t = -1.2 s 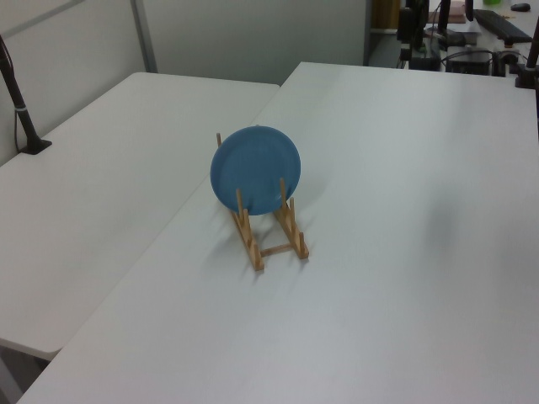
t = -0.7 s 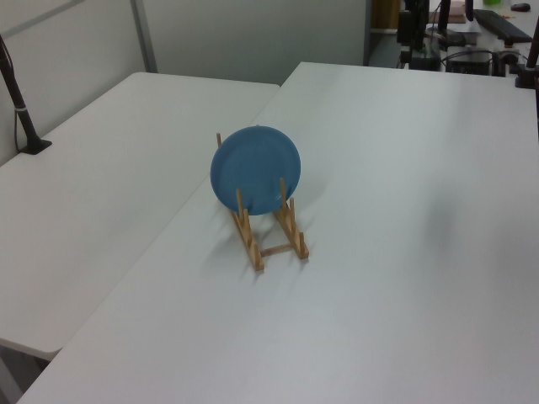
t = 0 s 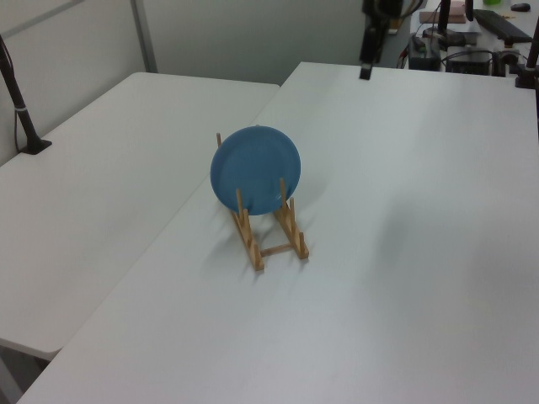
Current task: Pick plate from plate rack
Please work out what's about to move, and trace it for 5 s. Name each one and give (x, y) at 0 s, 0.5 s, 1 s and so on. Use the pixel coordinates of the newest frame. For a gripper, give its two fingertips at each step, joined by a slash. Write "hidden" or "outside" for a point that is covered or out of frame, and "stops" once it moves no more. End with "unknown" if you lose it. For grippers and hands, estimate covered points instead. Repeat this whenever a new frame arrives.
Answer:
blue plate: (255, 170) (255, 170) (255, 170) (255, 170) (255, 170) (255, 169) (250, 163) (244, 137) (253, 122) (282, 122) (331, 134)
gripper: (374, 63)/(365, 79) (338, 79)/(325, 103) (306, 99)/(286, 131) (291, 115)/(275, 143) (287, 123)/(274, 145) (279, 128)/(273, 140) (274, 127)/(273, 129) (271, 100)/(270, 101) (281, 83)/(280, 84) (296, 85)/(295, 86) (341, 103)/(341, 104)

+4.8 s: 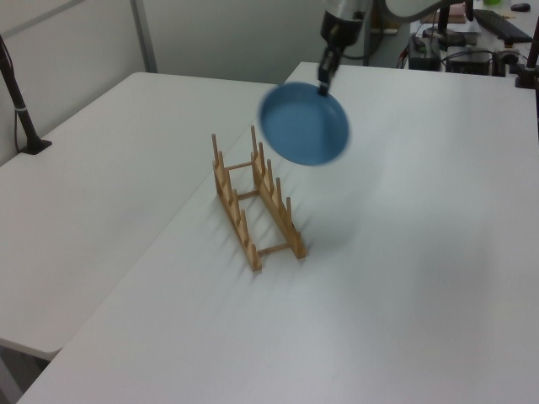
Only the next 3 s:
blue plate: (304, 124) (376, 152) (398, 184) (401, 200) (404, 206) stops
gripper: (319, 91)/(319, 92) (369, 121)/(369, 121) (384, 158)/(384, 159) (387, 176)/(388, 177) (384, 175)/(389, 181) (379, 108)/(379, 124) (405, 58)/(395, 74)

